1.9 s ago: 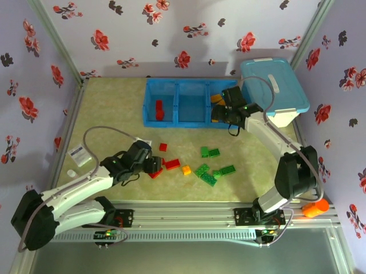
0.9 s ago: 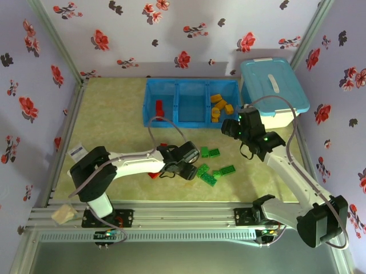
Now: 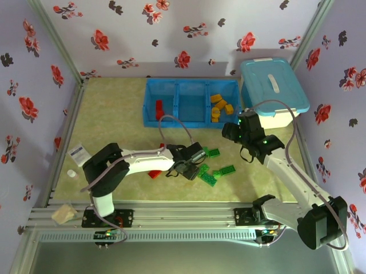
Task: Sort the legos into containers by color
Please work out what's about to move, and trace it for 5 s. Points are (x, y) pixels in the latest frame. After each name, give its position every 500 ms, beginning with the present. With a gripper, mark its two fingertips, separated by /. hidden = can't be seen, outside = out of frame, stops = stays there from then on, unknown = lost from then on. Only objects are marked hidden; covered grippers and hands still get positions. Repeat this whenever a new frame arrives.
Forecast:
small yellow lego brick: hidden hidden hidden (205, 129) (213, 116) (223, 107) (229, 115) (230, 117) stops
robot's left gripper: (184, 166)/(193, 173) (184, 168)/(190, 173) (189, 165)/(192, 168) (195, 145)/(198, 147) (209, 114)/(213, 115) (216, 97)/(223, 100) (198, 96)/(210, 99) (155, 126)/(169, 128) (155, 143)/(166, 145) (159, 142)/(168, 144) (161, 144)/(168, 145)
robot's right gripper: (228, 128)/(241, 133) (228, 129)/(242, 134) (229, 130)/(243, 135) (231, 132)/(245, 136) (237, 136)/(250, 141) (239, 139)/(251, 144) (235, 141)/(249, 146) (216, 142)/(231, 146) (207, 142)/(221, 145) stops

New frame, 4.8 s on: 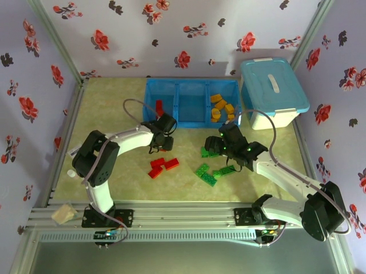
small red lego brick: (163, 147) (163, 147) hidden hidden (165, 119) (165, 119) (165, 119) (165, 119) hidden hidden (165, 119)
robot's left gripper: (160, 144)/(168, 145) (161, 144)/(167, 145) (159, 124)/(164, 125) (152, 98)/(163, 98) (144, 99)/(157, 99) (132, 131)/(145, 130) (125, 143)/(139, 142) (124, 144)/(137, 142) (123, 145)/(137, 144) (124, 149)/(137, 148) (126, 156)/(139, 155)
robot's right gripper: (209, 143)/(223, 146) (210, 143)/(224, 146) (211, 143)/(225, 146) (213, 143)/(227, 147) (206, 148)/(222, 150) (177, 157)/(196, 152) (167, 167)/(184, 158) (166, 167)/(181, 160) (169, 165)/(180, 159) (161, 123)/(174, 119) (160, 106)/(175, 104)

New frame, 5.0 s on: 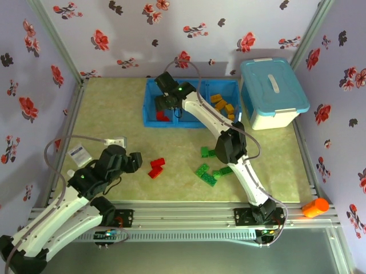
long red lego brick: (156, 172) (156, 172) hidden hidden hidden hidden (163, 167) hidden hidden hidden (154, 101)
long red lego brick: (158, 163) (158, 163) (158, 163) (159, 162) (161, 160) hidden (165, 155) hidden hidden (164, 155) (164, 155)
robot's left gripper: (126, 156)/(139, 155) (133, 161)/(147, 161) (143, 168)/(156, 170) (149, 169)/(161, 171) (157, 167)/(168, 169) (160, 165)/(171, 166) (158, 163)/(169, 164) (164, 167)/(170, 168) (164, 158)/(168, 159) (149, 122)/(153, 122) (145, 101)/(156, 100)
robot's right gripper: (160, 106)/(175, 103) (160, 107)/(179, 104) (176, 119)/(195, 116) (182, 131)/(200, 129) (183, 132)/(202, 131) (185, 133)/(203, 132) (186, 134)/(205, 134) (187, 136)/(206, 135) (189, 137)/(207, 137) (198, 146)/(216, 146) (209, 153)/(227, 155)

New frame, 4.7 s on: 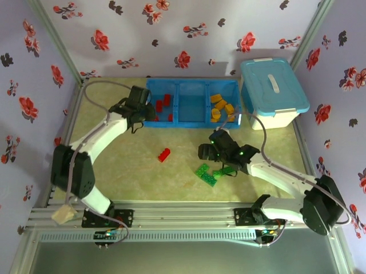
short green lego brick: hidden (205, 152) hidden (205, 152) hidden hidden hidden (197, 114) hidden hidden (198, 114)
robot's left gripper: (147, 113)/(151, 112) (145, 98)/(158, 96) (143, 116)/(157, 117) (135, 140)/(149, 140) (134, 143)/(147, 142) (135, 151)/(148, 150) (139, 160)/(152, 160) (145, 160)/(158, 162) (171, 161)/(184, 167) (194, 162)/(205, 169) (199, 165)/(209, 172)
robot's right gripper: (203, 150)/(221, 151) (210, 155)/(229, 157) (205, 152)/(221, 152) (199, 151)/(210, 151) (193, 153)/(198, 153) (187, 134)/(193, 134) (191, 107)/(197, 107) (186, 106)/(200, 105) (196, 109)/(211, 110) (211, 126)/(227, 128) (230, 131)/(245, 136)

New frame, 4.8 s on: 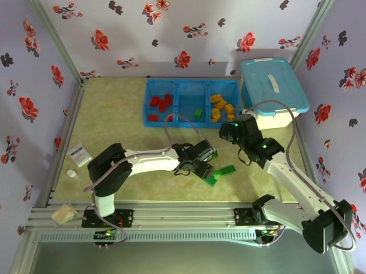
long green lego brick: hidden hidden (201, 172) (184, 147) hidden (183, 106) (184, 110) (187, 105) stops
robot's left gripper: (198, 164)/(209, 171) (200, 166)/(209, 172) (201, 167)/(206, 170) (184, 143)/(189, 145) (173, 111)/(179, 112) (181, 99)/(186, 100) (178, 98)/(188, 99) (167, 102)/(178, 104) (160, 114)/(171, 116) (152, 119)/(164, 120) (148, 122)/(159, 123)
robot's right gripper: (225, 128)/(241, 132) (233, 131)/(248, 136) (233, 132)/(248, 137) (233, 136)/(248, 141) (227, 143)/(241, 149) (227, 146)/(240, 152) (223, 150)/(237, 155) (211, 161)/(228, 160) (201, 174)/(216, 168) (199, 180)/(210, 173) (201, 182)/(210, 175)

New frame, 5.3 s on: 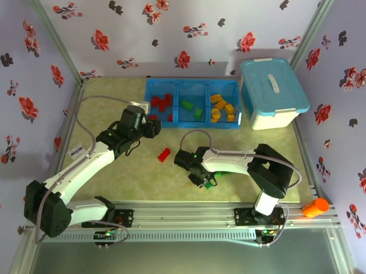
long green lego brick: (205, 182) (202, 178) hidden (186, 115) (187, 116) stops
robot's left gripper: (145, 121)/(157, 122) (142, 130)/(154, 130) (151, 161)/(161, 162) (163, 171)/(174, 174) (176, 169)/(187, 174) (190, 166)/(202, 174) (208, 173)/(218, 181) (207, 172)/(217, 179) (210, 171)/(220, 177) (209, 169)/(218, 174) (209, 167)/(215, 171)
robot's right gripper: (202, 182)/(207, 178) (191, 163)/(196, 159) (184, 127)/(189, 125) (185, 109)/(190, 108) (182, 111)/(196, 109) (197, 100)/(219, 99) (218, 114)/(240, 116) (222, 120)/(244, 124) (224, 124)/(245, 128) (225, 127)/(245, 132) (225, 129)/(245, 134)

